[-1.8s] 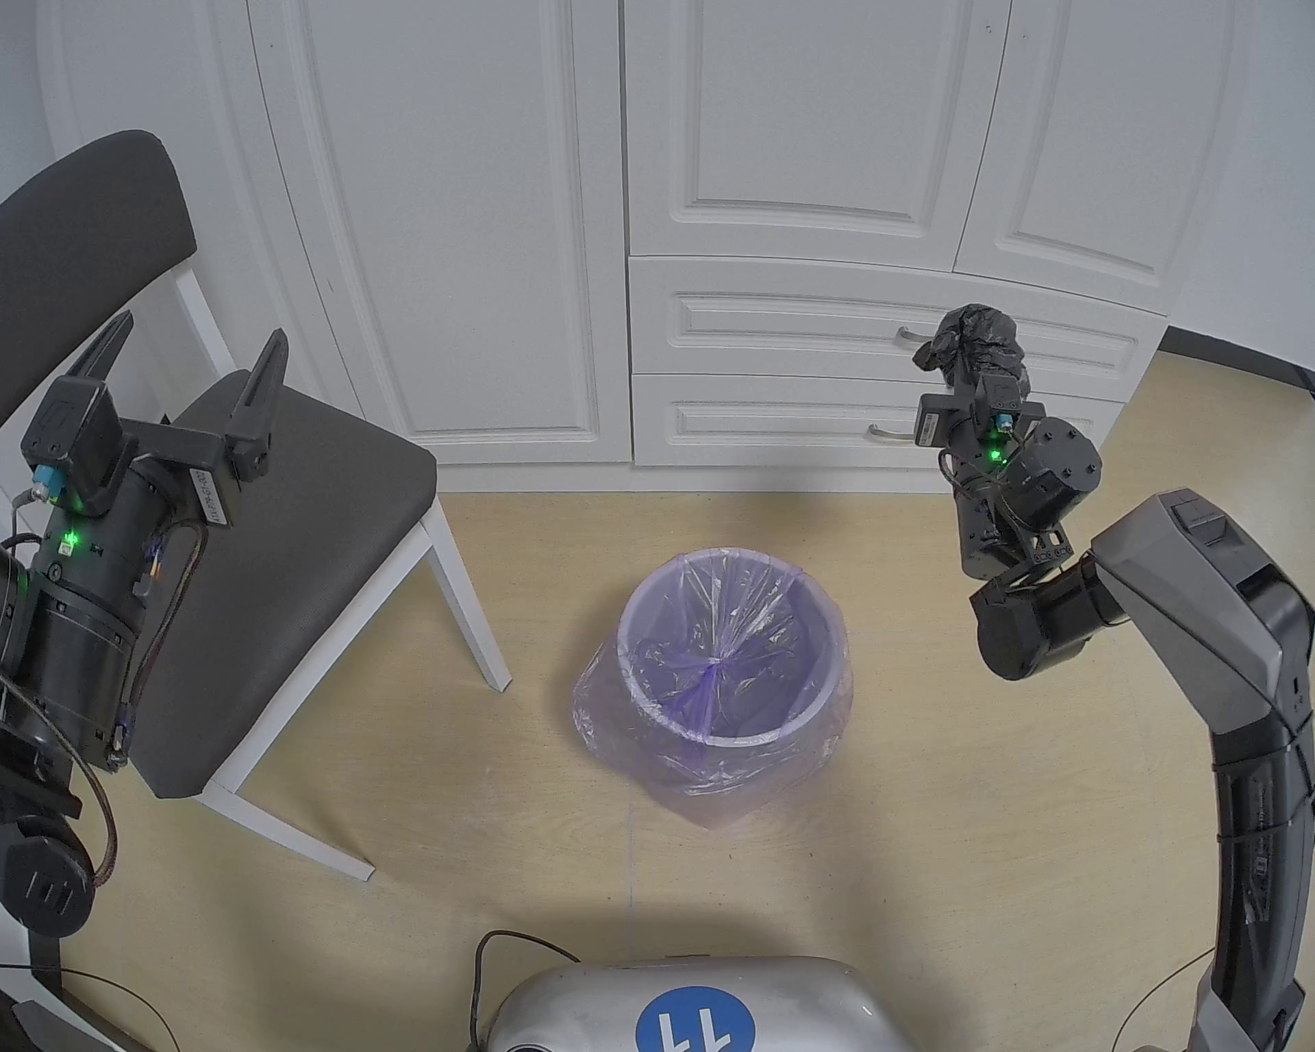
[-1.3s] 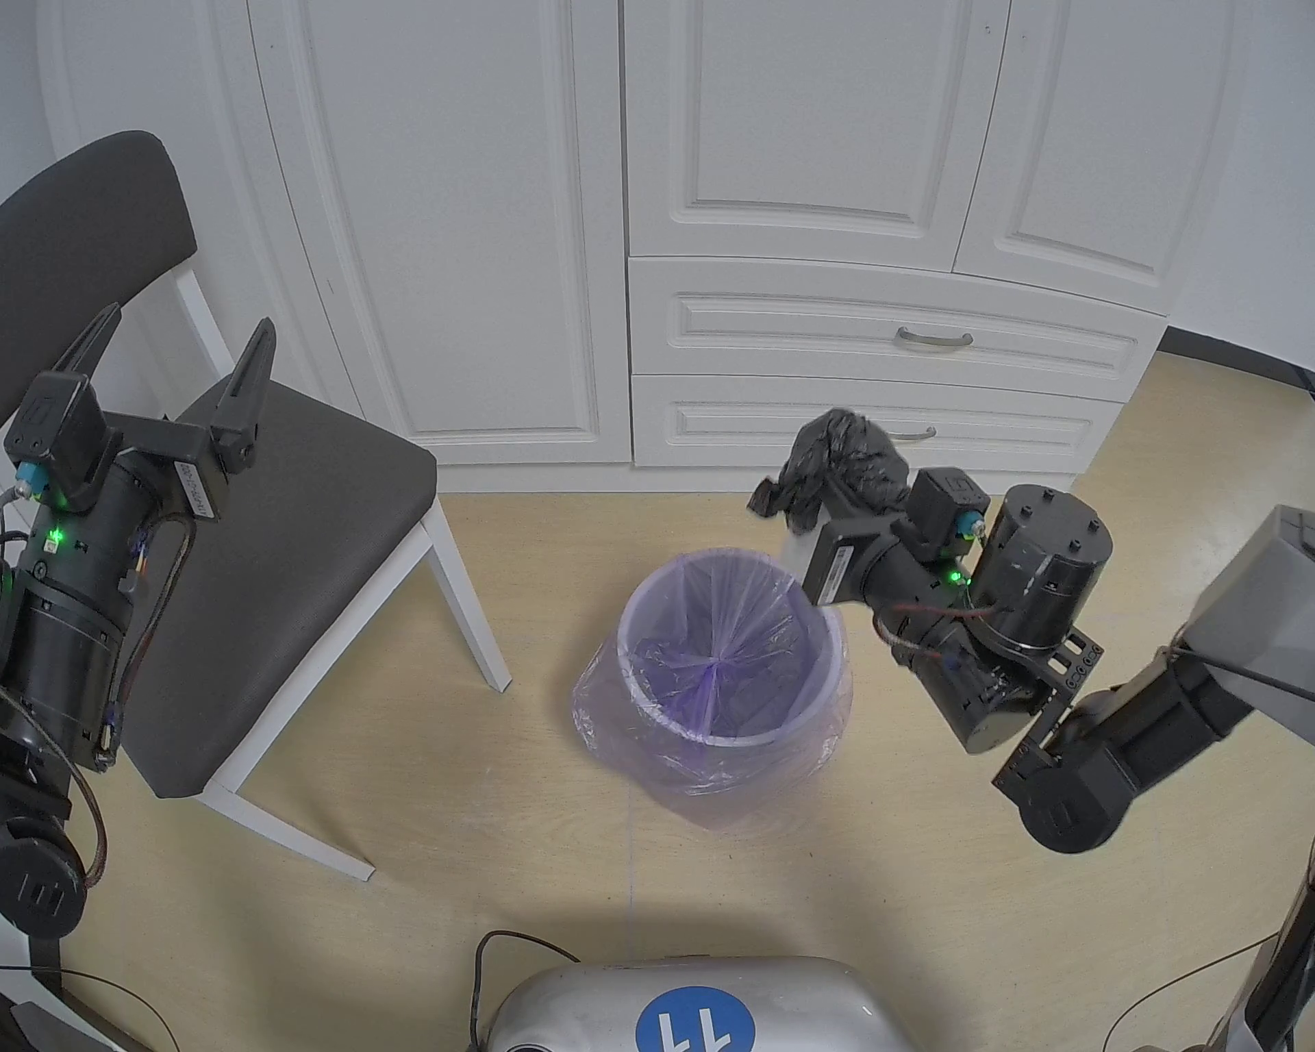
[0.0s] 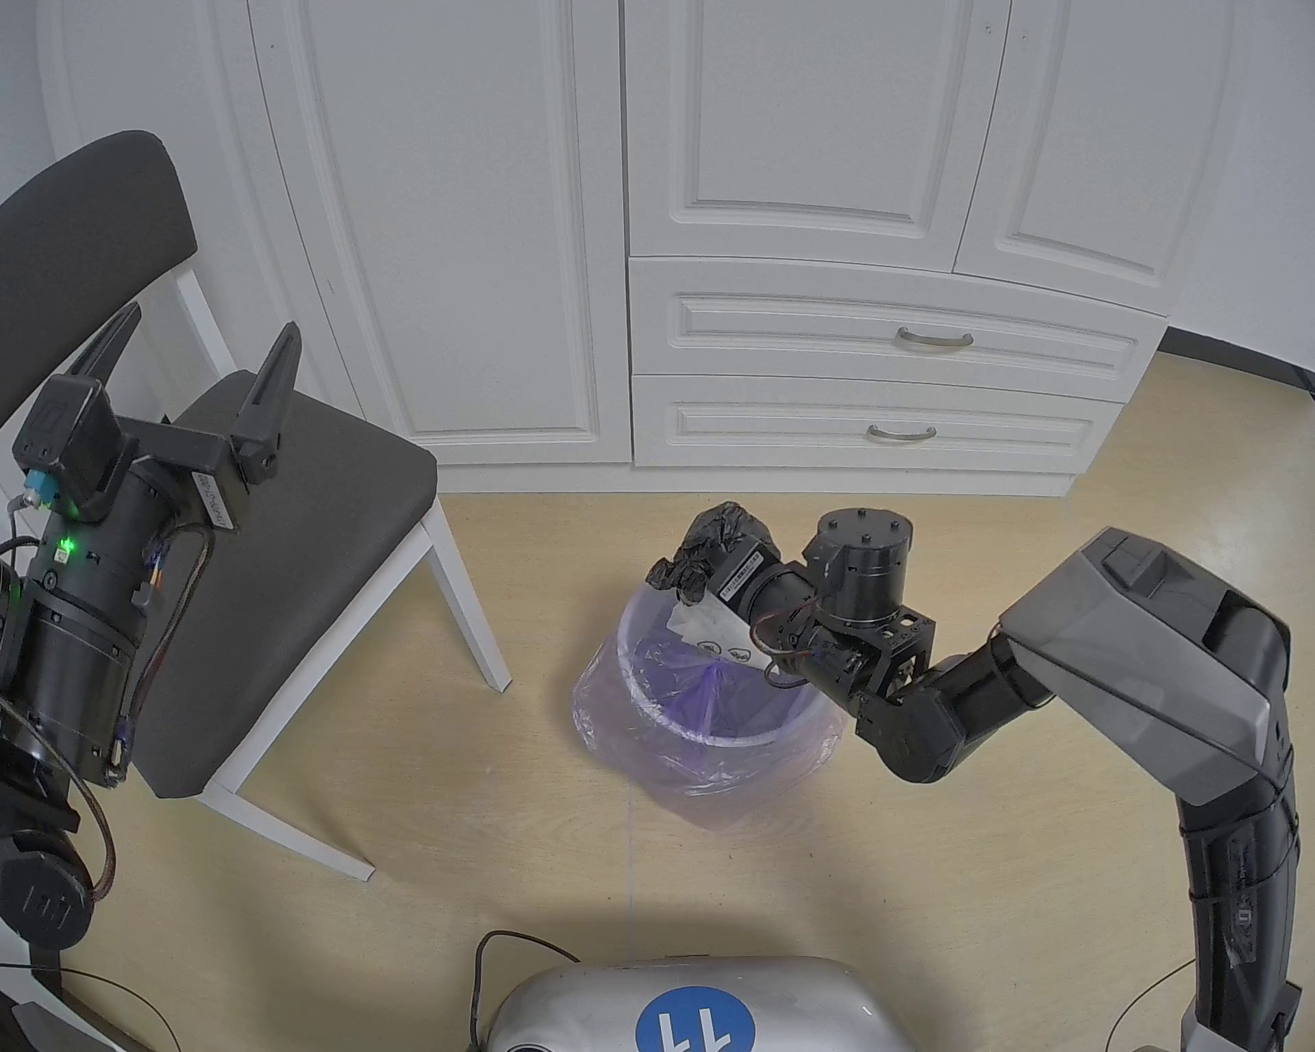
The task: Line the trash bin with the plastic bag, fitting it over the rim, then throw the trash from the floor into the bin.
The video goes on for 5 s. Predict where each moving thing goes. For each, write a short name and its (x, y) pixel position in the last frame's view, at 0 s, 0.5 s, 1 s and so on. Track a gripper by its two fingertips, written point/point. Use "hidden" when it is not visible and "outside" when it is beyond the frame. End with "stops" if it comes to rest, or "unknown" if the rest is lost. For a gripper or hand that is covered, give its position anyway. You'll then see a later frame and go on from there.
crumpled black and white plastic wrapper: (717, 584) (710, 619) (709, 636) (718, 632) (741, 604) (741, 606) (735, 616) (723, 618) (721, 606) (720, 635) (721, 643)
robot's left gripper: (139, 316)/(289, 337) (163, 327)/(316, 355) (169, 332)/(322, 363) (173, 333)/(328, 365) (175, 333)/(330, 365) (181, 337)/(336, 371) (190, 342)/(346, 380) (191, 342)/(348, 380) (193, 343)/(350, 381) (199, 346)/(356, 386) (209, 353)/(368, 396)
robot's right gripper: (713, 557)/(717, 560) (701, 616)/(704, 619) (704, 645)/(708, 647) (706, 617)/(710, 619) (737, 585)/(741, 588) (729, 648)/(733, 649) (726, 646)/(730, 648) (706, 622)/(711, 624) (713, 606)/(717, 607) (697, 603)/(727, 613) (684, 583)/(756, 609)

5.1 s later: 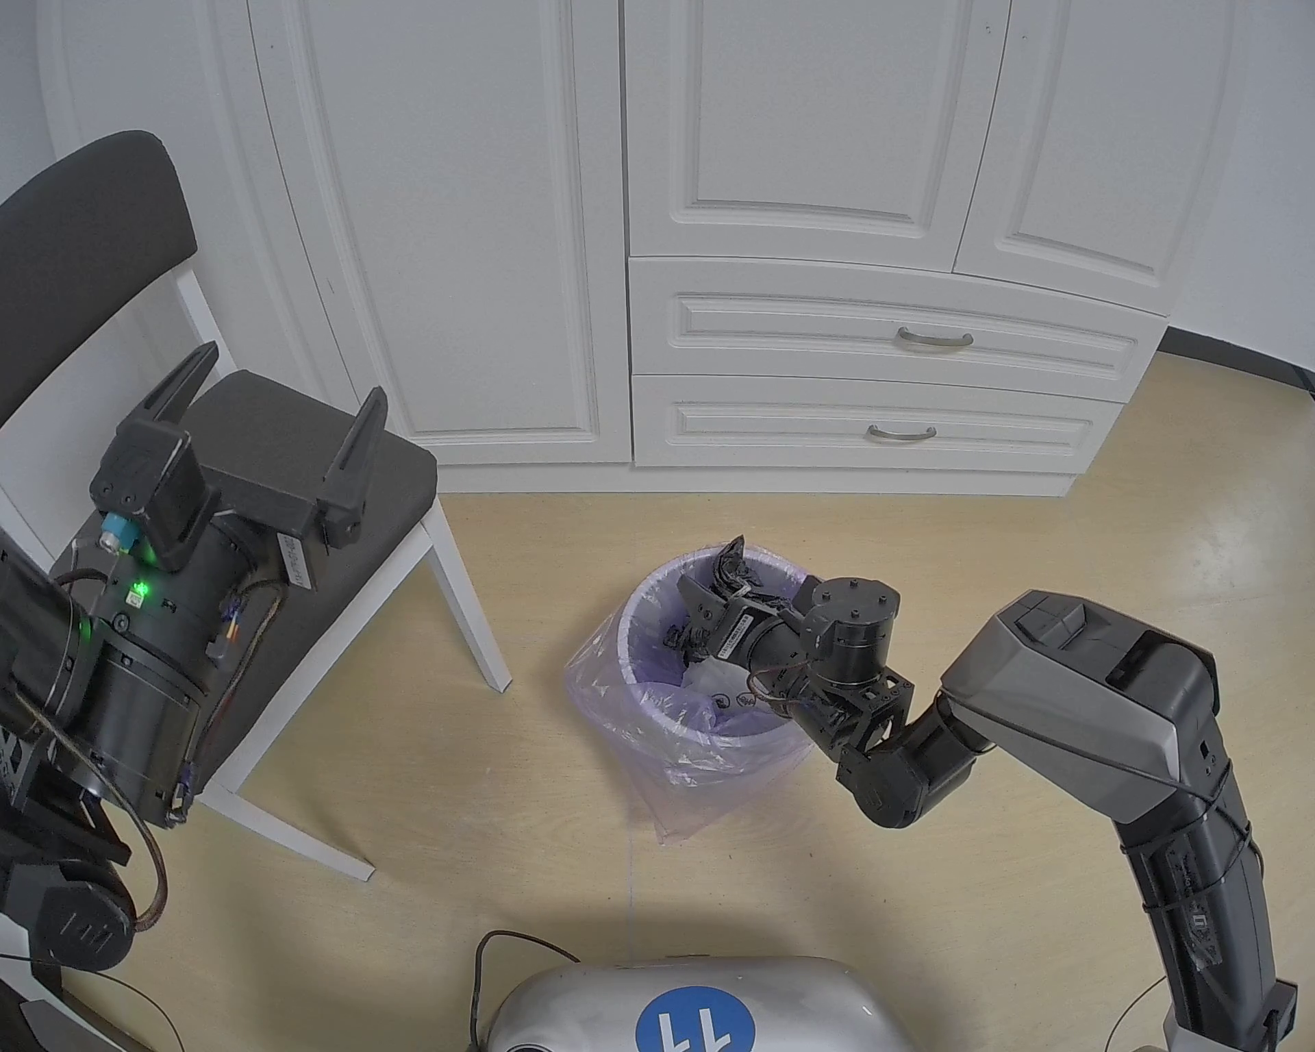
robot's left gripper: (217, 357)/(376, 402) (271, 390)/(428, 446) (279, 396)/(435, 453) (280, 398)/(435, 456) (288, 405)/(442, 463) (291, 407)/(444, 466) (290, 405)/(443, 464) (296, 411)/(448, 471) (297, 414)/(449, 474) (285, 407)/(437, 466) (280, 404)/(433, 462)
robot's right gripper: (685, 579)/(758, 606) (696, 563)/(772, 590) (711, 531)/(773, 579) (740, 586)/(743, 589) (727, 641)/(731, 643) (734, 605)/(738, 607) (756, 566)/(760, 568) (732, 631)/(736, 633) (734, 638)/(737, 639) (698, 653)/(702, 654) (669, 692)/(674, 692)

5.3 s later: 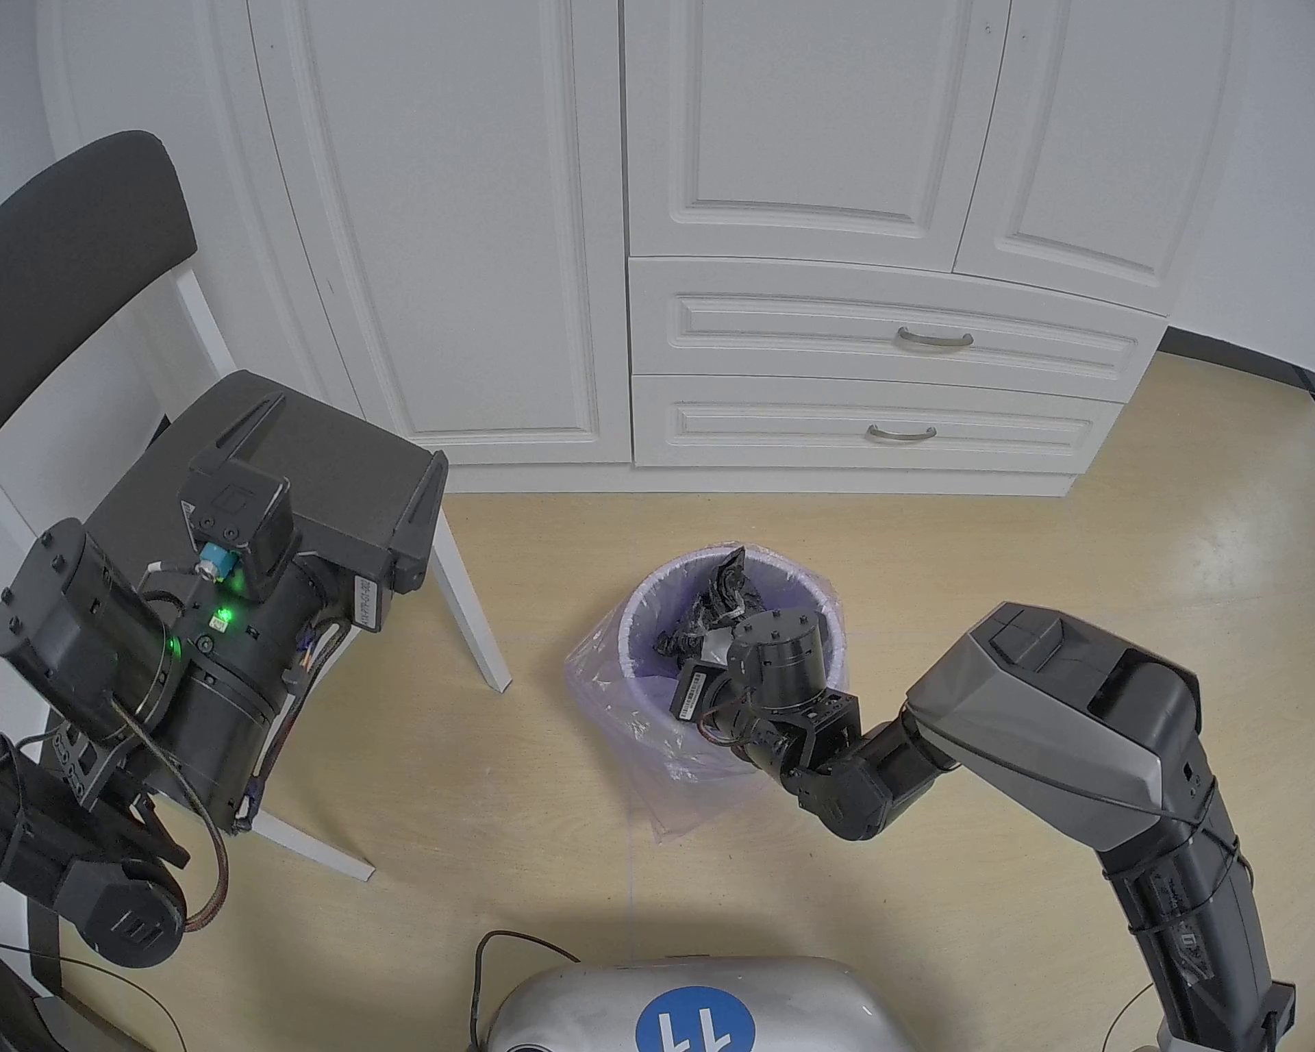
robot's left gripper: (282, 405)/(435, 463) (284, 406)/(437, 464) (285, 406)/(437, 464) (281, 410)/(431, 467) (241, 435)/(381, 471) (175, 514)/(299, 516) (118, 576)/(233, 573) (50, 501)/(160, 481) outside outside outside
robot's right gripper: (695, 666)/(700, 667) (673, 710)/(678, 710) (685, 687)/(689, 687) (749, 610)/(764, 611) (823, 612)/(915, 577) (1012, 579)/(1103, 557) (1078, 640)/(1150, 656) (1153, 499)/(1223, 530) outside outside outside

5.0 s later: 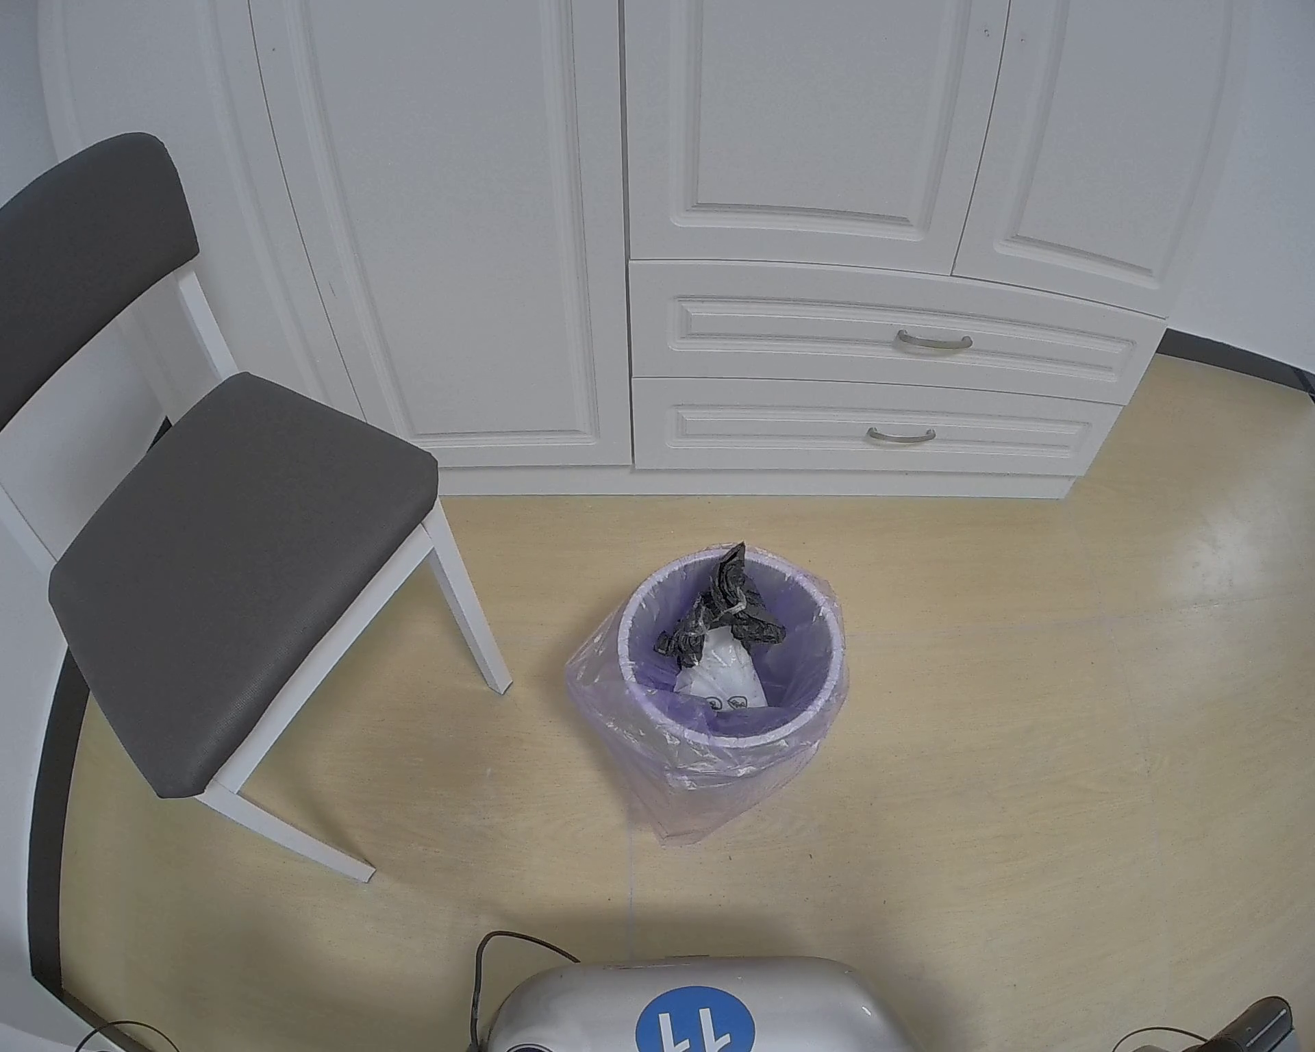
robot's left gripper: outside outside outside outside outside outside/(4, 819) outside/(49, 849) (14, 864)/(101, 891) (21, 865)/(109, 896) stops
robot's right gripper: outside outside outside outside outside outside outside outside (1277, 839)/outside (1248, 869)/outside (1230, 889)/(1299, 840)

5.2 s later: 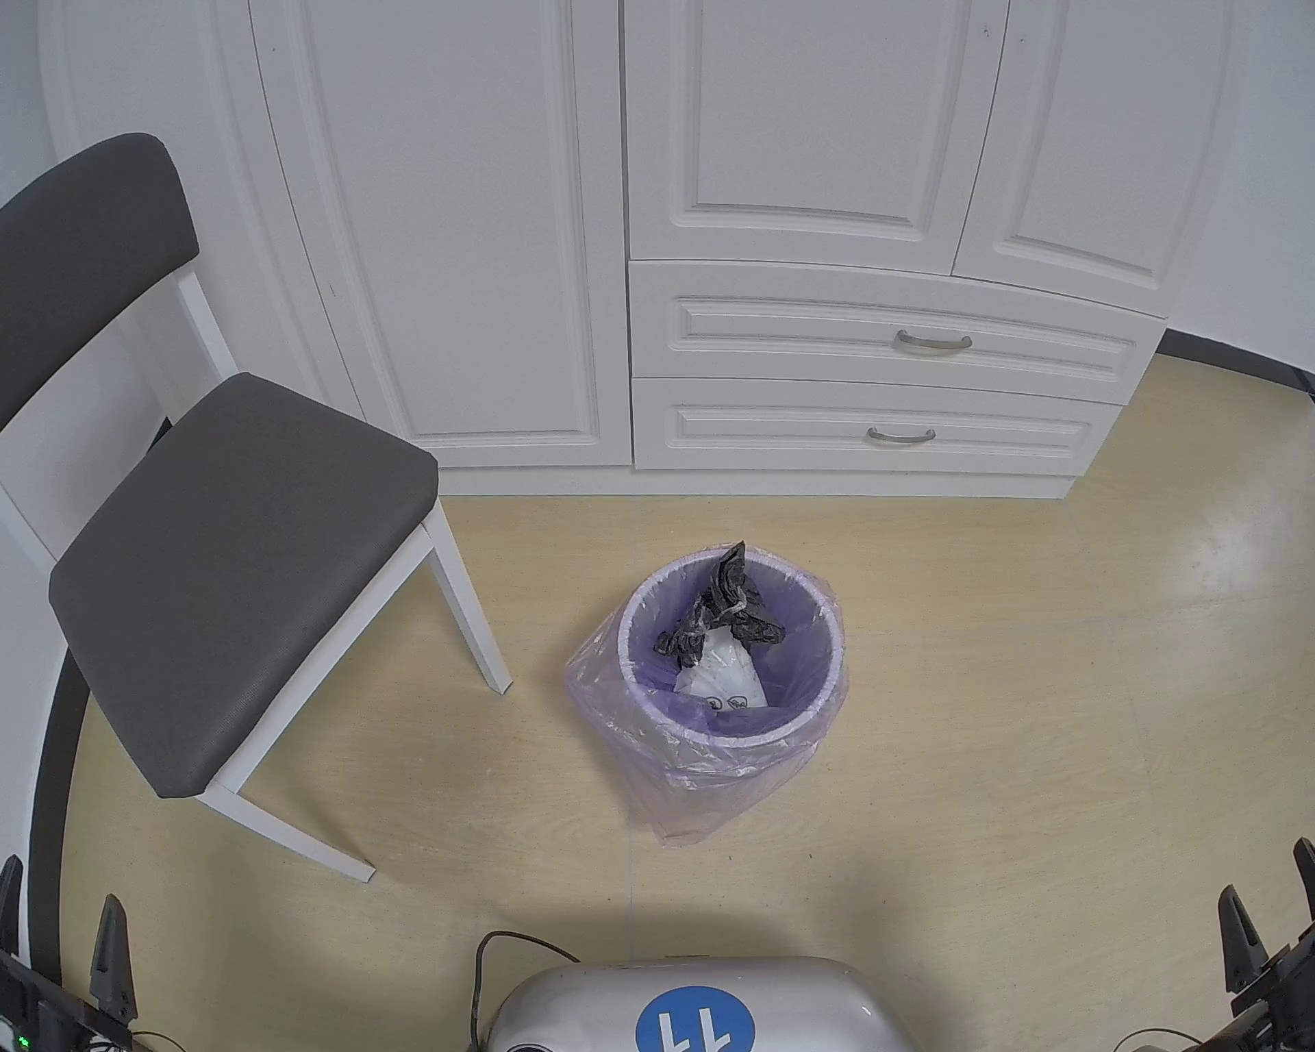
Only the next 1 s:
robot's left gripper: (20, 865)/(115, 902) (42, 866)/(147, 927) (53, 884)/(145, 926)

